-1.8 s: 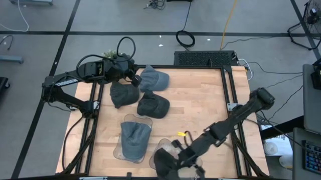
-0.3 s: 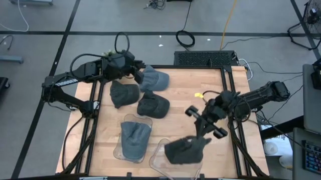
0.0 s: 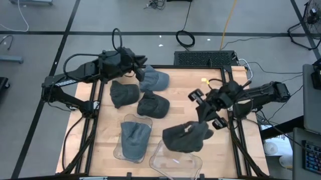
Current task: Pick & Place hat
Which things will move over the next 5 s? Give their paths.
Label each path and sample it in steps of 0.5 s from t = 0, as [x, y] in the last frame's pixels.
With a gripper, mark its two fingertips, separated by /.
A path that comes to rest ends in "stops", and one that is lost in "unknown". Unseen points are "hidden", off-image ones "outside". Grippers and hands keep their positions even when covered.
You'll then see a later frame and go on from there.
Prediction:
black baseball cap: [187, 136] [191, 134] [196, 129] [195, 121] [194, 113] [194, 105] [181, 111] [169, 107] [167, 86] [168, 78] [168, 78]
clear plastic tray: [176, 161] [176, 161] [176, 161] [176, 161] [176, 161] [176, 161] [176, 161] [176, 161] [176, 161] [175, 156] [176, 144]
robot's left gripper: [145, 56]/[147, 58] [177, 68]/[177, 70] [182, 60]/[181, 66] [183, 93]/[178, 100] [189, 103]/[184, 112] [190, 105]/[187, 112] [181, 110]/[181, 110] [164, 107]/[164, 107] [161, 88]/[161, 88] stops
robot's right gripper: [202, 123]/[202, 123] [205, 117]/[205, 117] [211, 113]/[211, 113] [212, 97]/[212, 97] [205, 84]/[205, 84] [202, 85]/[202, 85] [198, 88]/[193, 80] [199, 109]/[191, 99] [178, 147]/[177, 147] [164, 147]/[164, 147] [171, 125]/[171, 125]

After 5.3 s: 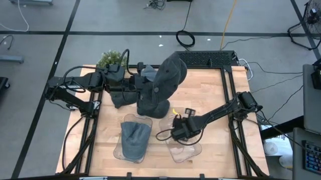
black baseball cap: [168, 79] [168, 80] [168, 81] [168, 81] [165, 99] [172, 121] [180, 130] [185, 132] [185, 129] [184, 126] [184, 124]
clear plastic tray: [180, 138] [185, 136] [186, 141] [187, 145] stops
robot's left gripper: [161, 86]/[161, 86] [160, 87]/[160, 87] [160, 87]/[160, 87] [160, 87]/[160, 87] [159, 102]/[159, 102] [166, 126]/[166, 126] [167, 132]/[167, 132] [174, 134]/[173, 134] [173, 132]/[173, 132] [174, 125]/[174, 126] [175, 123]/[174, 124]
robot's right gripper: [185, 121]/[185, 121] [196, 136]/[196, 136] [196, 158]/[196, 158] [188, 162]/[188, 162] [187, 126]/[187, 126] [194, 113]/[194, 111] [201, 110]/[200, 102] [193, 113]/[191, 106] [187, 119]/[183, 112] [187, 127]/[184, 120] [189, 127]/[189, 127]

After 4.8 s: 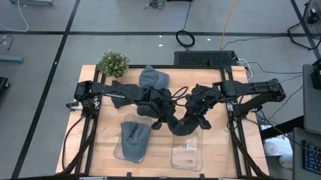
black baseball cap: [184, 125] [184, 123] [185, 120] [185, 136] [186, 152] [187, 154] [186, 154] [187, 147] [188, 139] [188, 147] [190, 145]
robot's left gripper: [174, 125]/[174, 125] [177, 113]/[174, 122] [168, 88]/[166, 103] [157, 80]/[156, 93] [156, 77]/[155, 91] [156, 75]/[155, 89] stops
robot's right gripper: [187, 124]/[184, 119] [188, 123]/[188, 123] [191, 128]/[191, 128] [192, 148]/[192, 148] [188, 155]/[188, 155] [189, 157]/[189, 157] [187, 153]/[187, 153] [187, 151]/[185, 146] [191, 146]/[188, 139] [194, 150]/[191, 145] [193, 141]/[193, 137]

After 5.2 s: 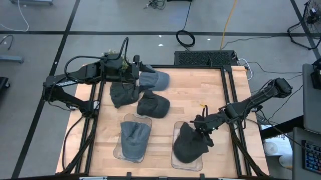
black baseball cap: [190, 145] [190, 150] [189, 149] [188, 147] [189, 147] [189, 148] [189, 146] [189, 144] [189, 140] [190, 137] [190, 135]
clear plastic tray: [187, 146] [187, 146] [187, 146] [188, 146] [188, 146] [188, 146] [188, 146] [188, 144] [188, 140] [189, 137] [189, 137]
robot's right gripper: [193, 140]/[192, 137] [197, 151]/[197, 151] [196, 152]/[196, 152] [190, 147]/[190, 147] [192, 151]/[192, 151] [190, 150]/[188, 149] [190, 149]/[187, 144] [190, 146]/[188, 142] [185, 142]/[186, 138] [185, 138]/[187, 132] [190, 127]/[192, 122]

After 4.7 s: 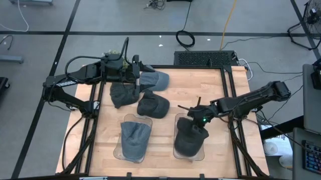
robot's right gripper: [188, 133]/[190, 127] [190, 126]/[193, 120] [193, 118]/[194, 112] [195, 119]/[191, 109] [193, 124]/[190, 115] [201, 136]/[201, 136] [201, 135]/[201, 135] [198, 133]/[198, 133] [198, 133]/[198, 133] [196, 137]/[196, 137] [191, 139]/[191, 139]

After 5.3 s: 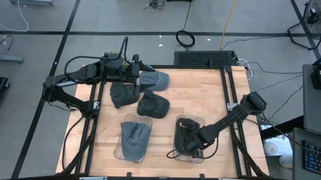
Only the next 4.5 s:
robot's left gripper: [155, 71]/[155, 84] [155, 71]/[155, 84] [155, 71]/[155, 84] [157, 71]/[157, 85] [156, 76]/[155, 89] [145, 66]/[151, 73] [145, 73]/[147, 79] [149, 73]/[149, 78] [149, 75]/[149, 76] [150, 71]/[150, 72]
robot's right gripper: [191, 142]/[191, 142] [188, 127]/[188, 127] [189, 121]/[189, 121] [192, 111]/[192, 111] [191, 107]/[191, 107] stops

